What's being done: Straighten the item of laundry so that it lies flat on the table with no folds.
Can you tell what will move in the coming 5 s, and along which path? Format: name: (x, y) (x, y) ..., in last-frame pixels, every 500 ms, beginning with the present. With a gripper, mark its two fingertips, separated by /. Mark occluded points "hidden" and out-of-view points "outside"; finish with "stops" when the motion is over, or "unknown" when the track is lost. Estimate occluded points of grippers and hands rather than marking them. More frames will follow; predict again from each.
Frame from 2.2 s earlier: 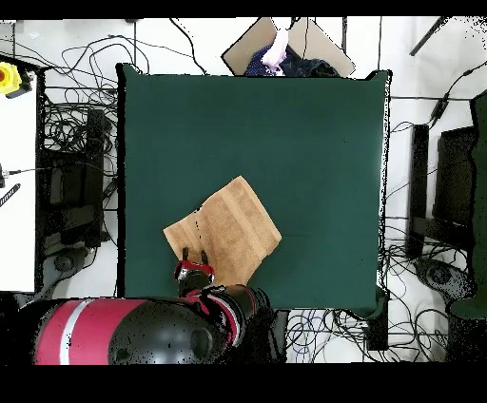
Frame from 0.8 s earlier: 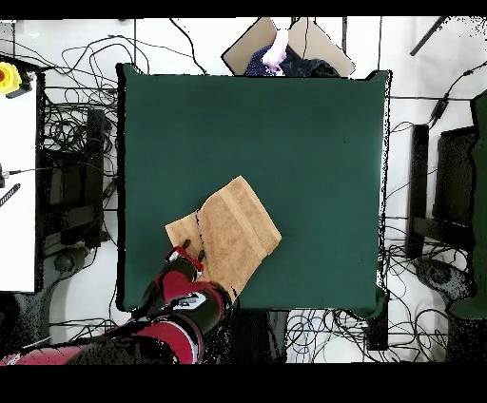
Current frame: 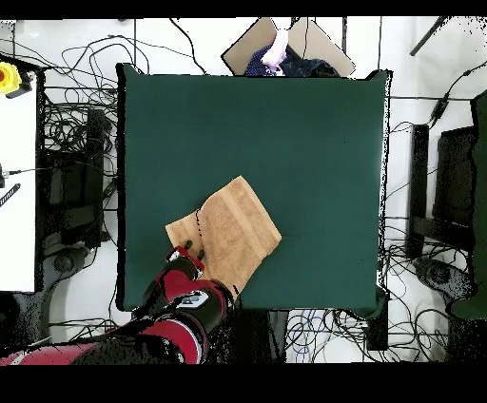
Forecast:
gripper: (191, 246)/(198, 252) (191, 246)/(198, 252) (191, 246)/(198, 252) (183, 250)/(183, 250) stops

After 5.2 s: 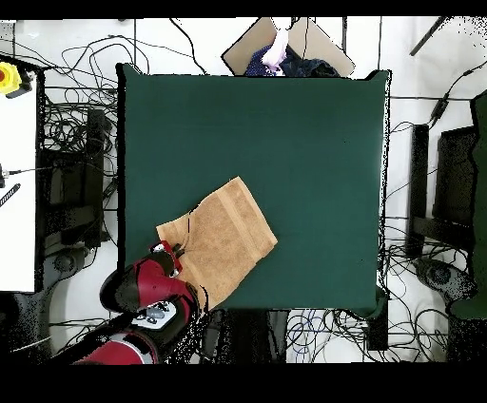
tan towel: (214, 243) (214, 243) (213, 243) (210, 243) (199, 243) (193, 241) (190, 240) (185, 238) (180, 235) stops
gripper: (180, 249)/(180, 249) (180, 249)/(180, 249) (179, 249)/(179, 249) (176, 248)/(176, 248) (162, 242)/(162, 242) (157, 238)/(157, 238) (153, 237)/(153, 237) (146, 231)/(146, 231) (141, 226)/(141, 226) (140, 226)/(140, 226) (136, 221)/(139, 224)

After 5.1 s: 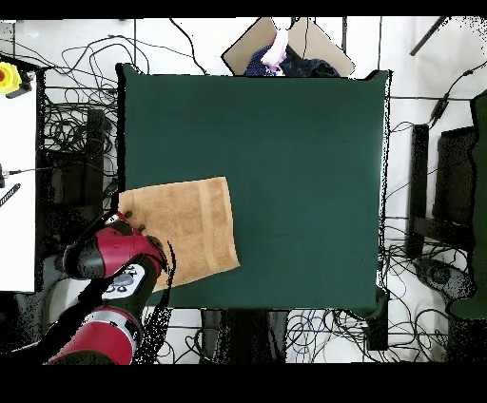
tan towel: (178, 234) (178, 234) (180, 235) (190, 238) (203, 244) (203, 246) (202, 246) (202, 246) (202, 246) (202, 246) (195, 250)
gripper: (132, 217)/(139, 224) (130, 216)/(139, 225) (131, 217)/(141, 225) (159, 230)/(169, 238) (175, 246)/(184, 255) (165, 252)/(175, 261) (159, 252)/(167, 261) (159, 251)/(167, 261) (159, 251)/(166, 261) (160, 250)/(166, 260) (154, 258)/(158, 270)

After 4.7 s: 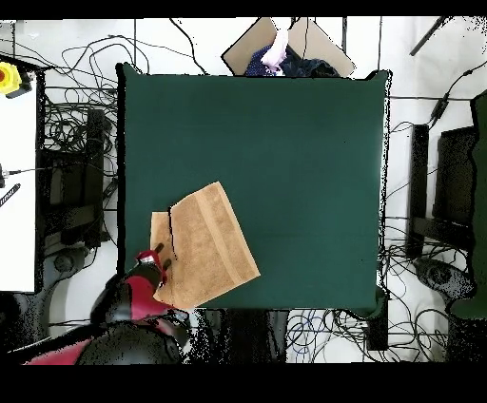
tan towel: (202, 246) (190, 252) stops
gripper: (162, 250)/(167, 260) (127, 286)/(132, 299) (118, 310)/(124, 322) (171, 260)/(177, 273) (191, 269)/(199, 281) (199, 287)/(207, 298) (204, 294)/(212, 304) (208, 293)/(216, 303) (213, 285)/(220, 295) (223, 289)/(230, 299) (224, 286)/(232, 296)

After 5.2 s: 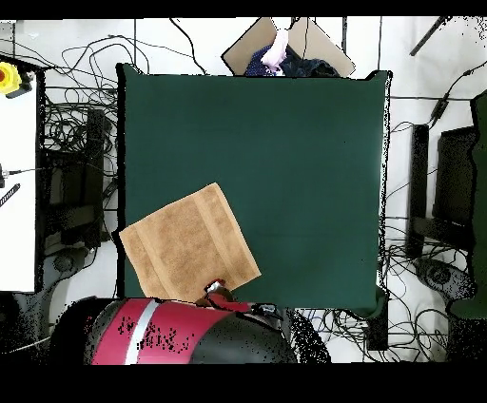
gripper: (223, 286)/(231, 295) (223, 285)/(232, 295) (224, 285)/(233, 294) (225, 284)/(235, 292) (227, 284)/(237, 290) (227, 284)/(239, 289) (228, 284)/(239, 289) (228, 284)/(240, 288) (228, 283)/(240, 286) stops

